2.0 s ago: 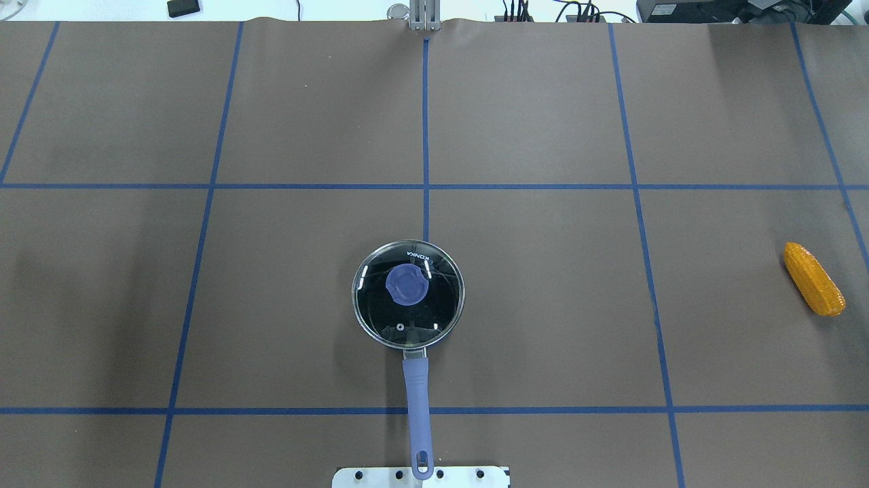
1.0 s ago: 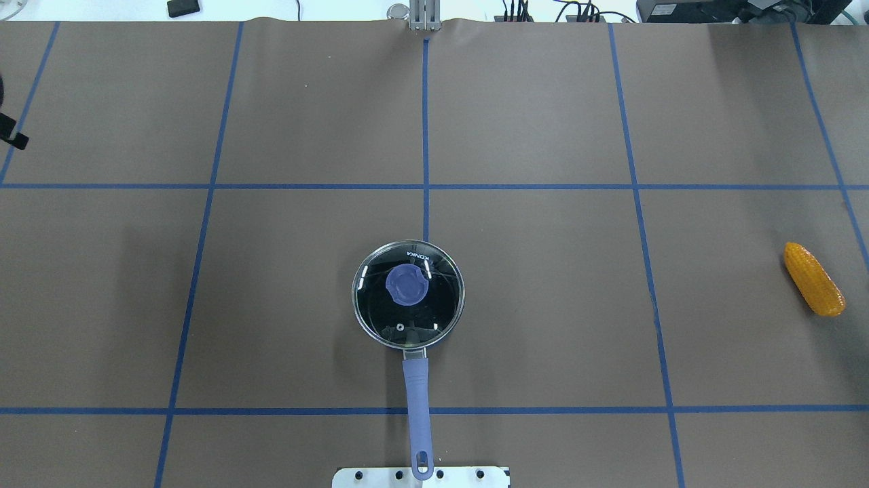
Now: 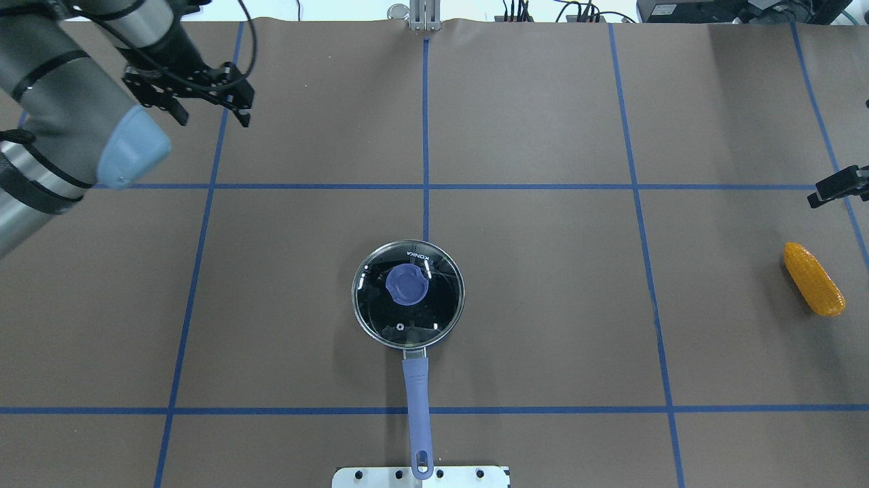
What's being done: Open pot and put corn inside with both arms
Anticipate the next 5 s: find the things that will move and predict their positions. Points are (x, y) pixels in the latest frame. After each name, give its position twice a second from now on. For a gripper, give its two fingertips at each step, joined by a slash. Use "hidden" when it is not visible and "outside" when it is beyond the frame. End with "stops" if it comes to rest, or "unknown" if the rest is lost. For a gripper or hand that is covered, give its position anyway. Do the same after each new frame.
yellow corn cob: (813, 279) (813, 279) (813, 279) (813, 279) (811, 279) (799, 265) (773, 232) (753, 214) (731, 199) (725, 195) (720, 191)
robot's left gripper: (248, 138)/(306, 137) (309, 172)/(369, 171) (316, 179)/(377, 179) (321, 189)/(381, 189) (323, 192)/(383, 194) (333, 210)/(393, 213) (360, 252)/(418, 259) (373, 283)/(431, 294) (380, 287)/(436, 298) (384, 287)/(437, 297) (390, 289)/(429, 297)
robot's right gripper: (808, 228)/(854, 221) (805, 273)/(851, 264) (820, 293)/(863, 276) (806, 296)/(849, 279) (799, 304)/(838, 287) (795, 296)/(813, 287) (768, 258)/(786, 250) (721, 226)/(738, 218) (715, 222)/(732, 214) (714, 222)/(731, 213) (708, 219)/(725, 211)

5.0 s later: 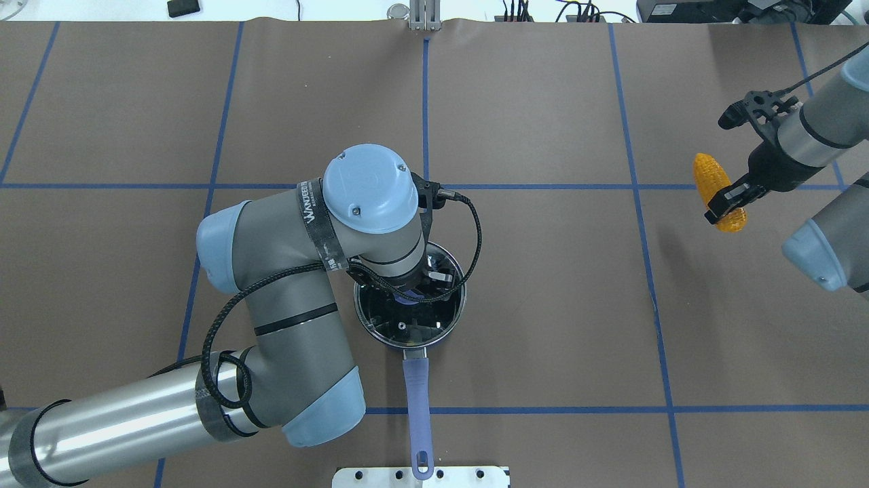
glass lid with blue knob: (410, 293) (399, 270) (349, 228) (277, 182) (221, 156) (170, 166) (134, 207) (120, 225) (121, 234) (127, 238) (134, 240)
yellow corn cob: (720, 191) (677, 189) (558, 205) (480, 243) (437, 281) (417, 302) stops
robot's left gripper: (390, 289)/(429, 297) (384, 266)/(424, 273) (329, 223)/(369, 229) (250, 171)/(287, 182) (195, 144)/(229, 158) (144, 155)/(175, 170) (109, 198)/(138, 211) (94, 218)/(123, 230) (96, 226)/(125, 237) (97, 227)/(128, 239) (77, 204)/(119, 218)
robot's right gripper: (708, 219)/(725, 211) (673, 215)/(690, 207) (549, 231)/(570, 226) (463, 273)/(484, 268) (426, 309)/(449, 302) (405, 313)/(455, 301) (409, 275)/(462, 265) (422, 243)/(476, 235) (427, 241)/(480, 234) (430, 240)/(483, 233) (448, 217)/(501, 212)

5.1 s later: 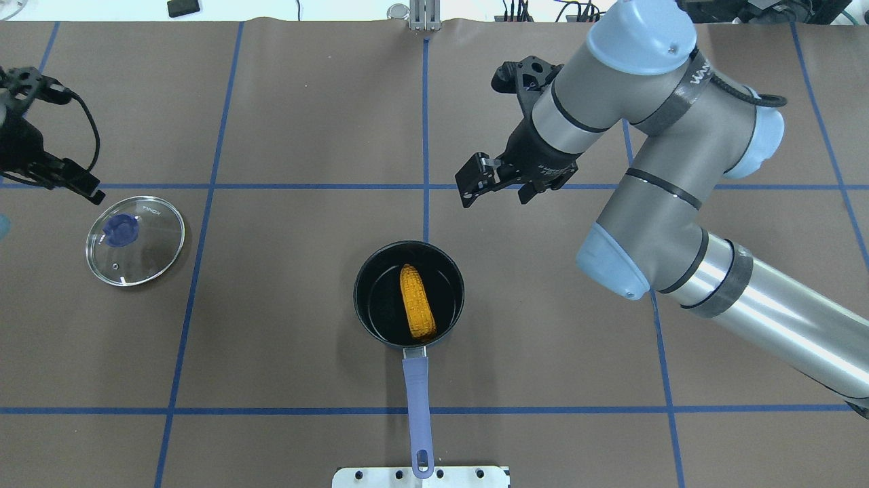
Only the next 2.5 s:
robot's left gripper: (53, 184)/(96, 199) outside outside outside outside outside
robot's right gripper: (468, 201)/(520, 198) (586, 130)/(637, 126) (719, 100)/(772, 90) (815, 72)/outside outside outside

